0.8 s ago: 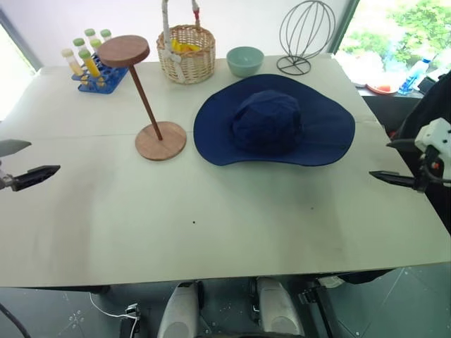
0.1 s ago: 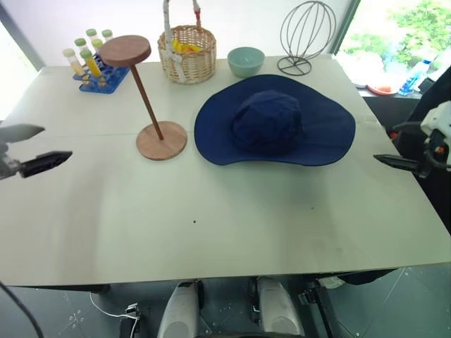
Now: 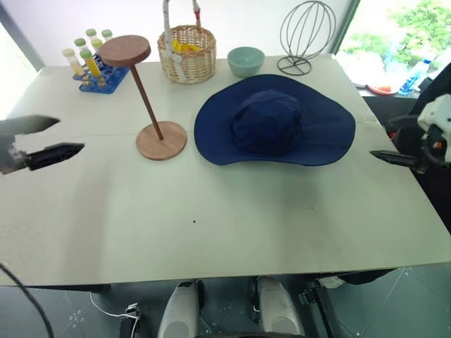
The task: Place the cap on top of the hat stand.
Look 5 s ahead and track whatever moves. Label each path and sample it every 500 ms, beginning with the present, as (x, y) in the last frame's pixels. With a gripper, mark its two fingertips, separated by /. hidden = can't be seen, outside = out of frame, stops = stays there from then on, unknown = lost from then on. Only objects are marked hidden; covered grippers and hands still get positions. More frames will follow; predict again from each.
navy blue wide-brimmed hat: (273, 121) (273, 121) (273, 120) (271, 116) (264, 106) (231, 70) (197, 34) (146, 26) (84, 63) (101, 102) (99, 103)
left gripper: (61, 120)/(85, 145) (123, 130)/(134, 162) (162, 134)/(165, 171) (162, 129)/(167, 165) (155, 122)/(163, 158) (125, 107)/(140, 140) (94, 92)/(117, 121) (55, 77)/(83, 104) (1, 68)/(31, 89) outside outside
right gripper: (388, 121)/(369, 152) (303, 127)/(293, 162) (256, 136)/(250, 169) (260, 143)/(256, 163) (261, 141)/(259, 147) outside outside outside (118, 43)/(122, 48) (149, 132)/(151, 135) (149, 129)/(151, 134)

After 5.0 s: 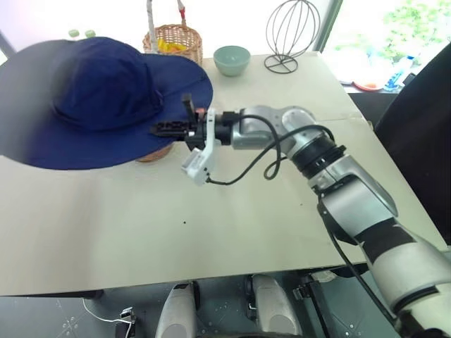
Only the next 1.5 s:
navy blue wide-brimmed hat: (99, 103) (106, 88) (103, 89) (101, 89)
right gripper: (149, 129)/(151, 134) (145, 120)/(165, 148) (236, 86)/(246, 117) (308, 59)/(311, 92)

